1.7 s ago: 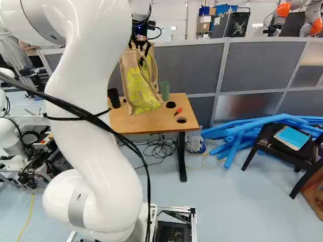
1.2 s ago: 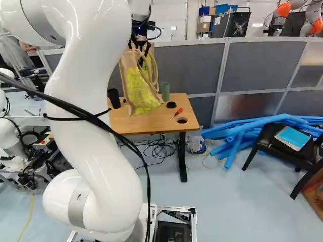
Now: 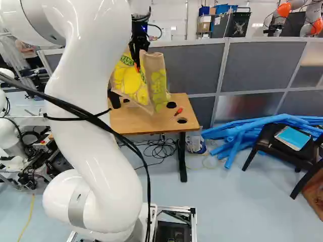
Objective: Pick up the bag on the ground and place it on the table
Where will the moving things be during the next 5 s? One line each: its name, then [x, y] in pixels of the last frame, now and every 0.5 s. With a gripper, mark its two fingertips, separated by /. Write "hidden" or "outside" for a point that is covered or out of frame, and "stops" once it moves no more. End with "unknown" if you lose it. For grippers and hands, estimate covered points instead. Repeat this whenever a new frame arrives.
lemon-print tote bag: [141, 81] [141, 79] [141, 78] [141, 77] [142, 80] [144, 87] [145, 93] [146, 98] stops
robot's right gripper: [137, 74]/[138, 74] [137, 74]/[138, 74] [137, 74]/[137, 73] [137, 74]/[137, 73] [138, 78]/[138, 78] [139, 84]/[139, 84] [140, 90]/[140, 90] [141, 95]/[142, 95] [144, 98]/[144, 98] [143, 99]/[145, 97] [141, 99]/[147, 91]

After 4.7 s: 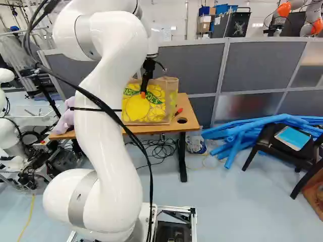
lemon-print tote bag: [145, 100] [145, 100] [145, 100] [145, 100] [145, 100] [145, 100] [147, 97] [149, 94] [151, 91] [152, 89] [152, 89]
robot's right gripper: [142, 100]/[146, 95] [141, 97]/[147, 89] [140, 92]/[146, 83] [139, 86]/[145, 77] [138, 82]/[144, 72] stops

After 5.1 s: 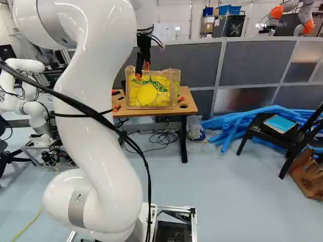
robot's right gripper: [138, 83]/[145, 73] [139, 85]/[147, 74] [140, 88]/[151, 77] [142, 93]/[155, 81] [144, 98]/[159, 86] [145, 104]/[162, 93] [144, 108]/[163, 100] [141, 111]/[162, 107] [139, 114]/[161, 112] [138, 116]/[160, 115] [137, 116]/[159, 116]

